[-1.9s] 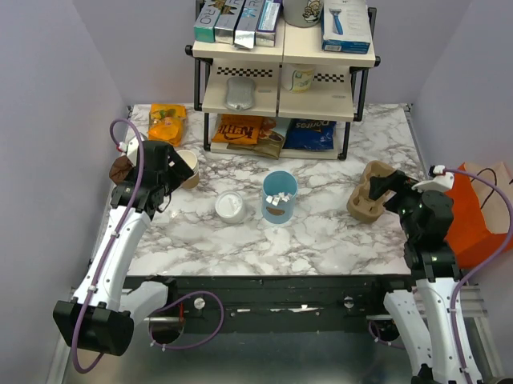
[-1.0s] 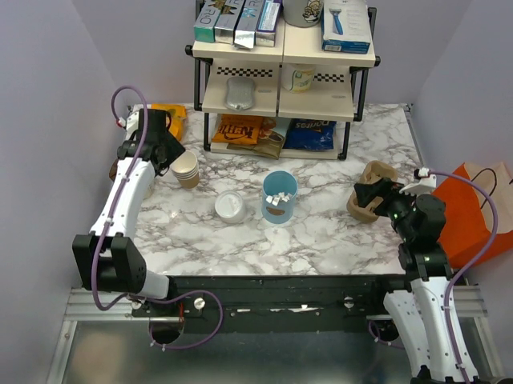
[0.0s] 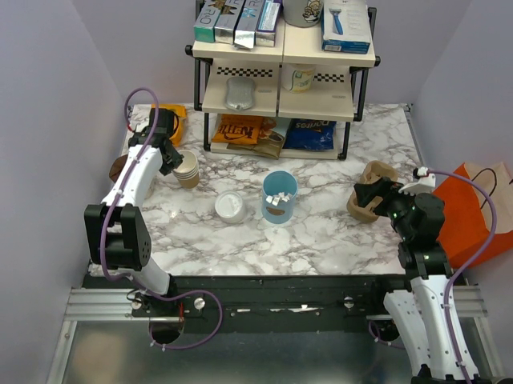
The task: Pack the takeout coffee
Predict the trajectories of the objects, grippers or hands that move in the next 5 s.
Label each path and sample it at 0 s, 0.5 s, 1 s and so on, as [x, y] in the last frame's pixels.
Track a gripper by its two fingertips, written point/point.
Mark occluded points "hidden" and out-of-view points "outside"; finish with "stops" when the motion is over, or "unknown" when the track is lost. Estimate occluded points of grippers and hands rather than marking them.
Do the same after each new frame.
brown paper cup: [186, 166] [186, 166] [189, 166] [189, 164] [185, 156] [207, 193] [237, 233] [256, 238] [261, 240] stops
robot's left gripper: [170, 170]/[174, 167] [171, 170]/[173, 169] [173, 168]/[173, 168] [176, 173]/[176, 173] [167, 155]/[167, 155] [194, 196]/[194, 196] [234, 232]/[234, 232] [244, 234]/[245, 234] [231, 215]/[258, 215] [227, 197]/[246, 194] [234, 196]/[240, 196]
robot's right gripper: [357, 184]/[380, 190] [360, 185]/[383, 191] [360, 185]/[383, 192] [348, 190]/[369, 191] [346, 190]/[368, 190] [345, 190]/[367, 190] [345, 190]/[366, 190] [346, 189]/[368, 190] stops

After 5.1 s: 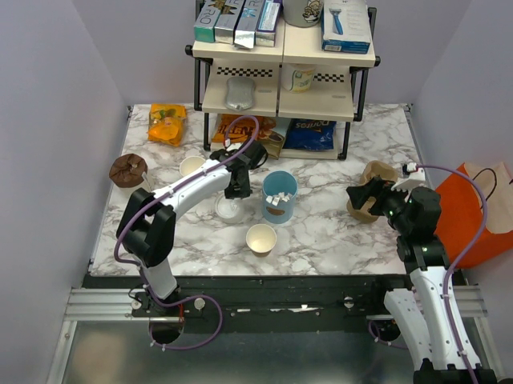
robot's right gripper: [349, 188]/[372, 190] [349, 188]/[372, 190] [349, 188]/[371, 191] [349, 188]/[371, 191] [349, 188]/[371, 191] [349, 188]/[371, 191] [342, 190]/[362, 190] [301, 150]/[319, 149] [263, 144]/[279, 142] [238, 156]/[249, 148] [231, 176]/[238, 168]

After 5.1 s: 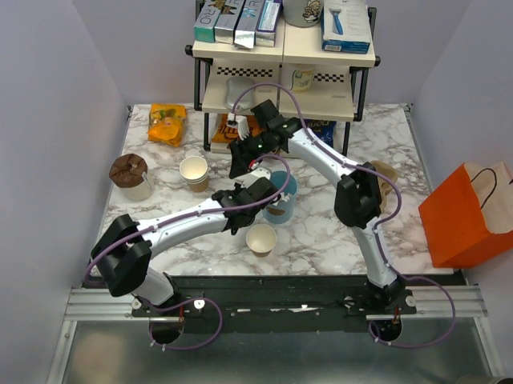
white plastic lid: hidden hidden [226, 201] [226, 201] [224, 199] [219, 194] [218, 177] [234, 169] [251, 171] [252, 182] [249, 186]
robot's left gripper: [239, 206]/[239, 206] [239, 205]/[239, 205] [238, 205]/[238, 205] [238, 205]/[238, 205] [237, 205]/[238, 206] [227, 202]/[245, 209] [226, 200]/[254, 207] [210, 211]/[236, 213] [215, 195]/[240, 186] [227, 182]/[246, 175] [237, 177]/[240, 175]
robot's right gripper: [229, 178]/[236, 171] [224, 187]/[230, 180] [223, 189]/[228, 183] [226, 189]/[227, 188] [225, 188]/[225, 188] [222, 184]/[222, 184] [222, 170]/[222, 170] [238, 147]/[238, 147] [261, 160]/[261, 160] [260, 167]/[260, 167] [256, 170]/[256, 170]

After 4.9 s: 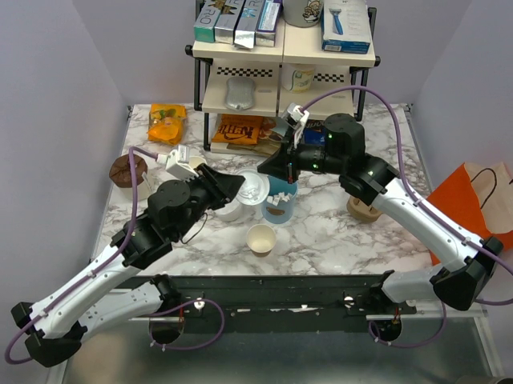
white plastic lid: [251, 187] [244, 182] [241, 186] [242, 190] [244, 192] [259, 184] [312, 174] [329, 178] [334, 179] [339, 178] [321, 197]
robot's left gripper: [236, 179]/[243, 176] [234, 173]/[234, 173] [232, 181]/[232, 181] [236, 188]/[236, 188] [234, 192]/[239, 185] [212, 193]/[231, 178] [226, 200]/[249, 198] [225, 201]/[244, 203] [228, 203]/[240, 205] [231, 204]/[236, 205] [227, 199]/[245, 201]
robot's right gripper: [258, 169]/[258, 169] [252, 173]/[256, 164] [265, 219]/[263, 183] [249, 213]/[246, 188] [247, 199]/[247, 194] [257, 197]/[258, 193] [306, 187]/[309, 185] [325, 185]/[329, 184] [333, 184]/[336, 184] stops

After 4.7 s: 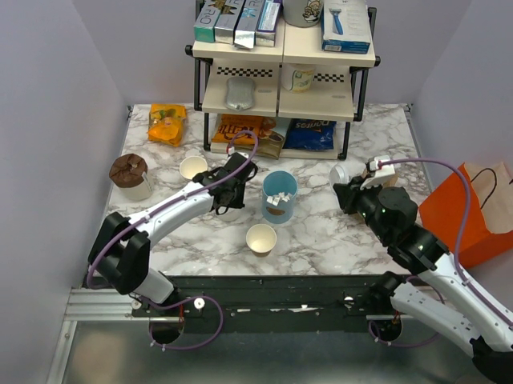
white plastic lid: [339, 178] [309, 211] [285, 234] [275, 235] [271, 233] [270, 235] [270, 235] [270, 235] [267, 236] [264, 237] [261, 238]
robot's left gripper: [232, 201]/[238, 202] [219, 191]/[246, 190] [227, 218]/[249, 217] [241, 221]/[260, 221] [245, 230]/[263, 229] [244, 232]/[263, 231] [242, 234]/[262, 233] [242, 233]/[262, 231] [242, 236]/[261, 233] [243, 238]/[260, 234] [248, 238]/[257, 236]
robot's right gripper: [337, 184]/[340, 183] [319, 204]/[321, 202] [287, 245]/[288, 244] [276, 235]/[278, 235] [272, 233]/[274, 233] [271, 234]/[274, 235] [268, 231]/[276, 233] [268, 234]/[279, 235] [266, 236]/[279, 237] [262, 239]/[276, 239] [261, 237]/[276, 237]

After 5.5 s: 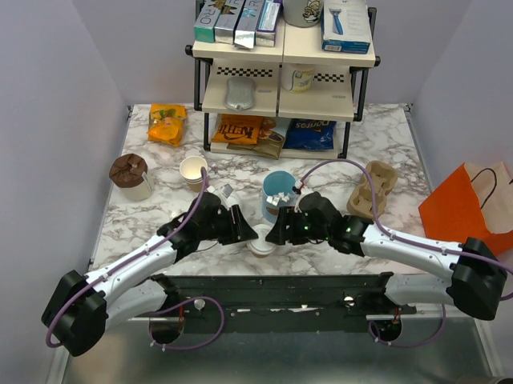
robot's left gripper: [248, 238]/[258, 235] [247, 239]/[261, 236] [248, 239]/[262, 236] [249, 239]/[263, 236] [253, 237]/[261, 236] [249, 241]/[261, 238] [247, 244]/[262, 242] [249, 245]/[260, 243] [251, 245]/[260, 244] [253, 245]/[260, 243] [242, 245]/[260, 241]

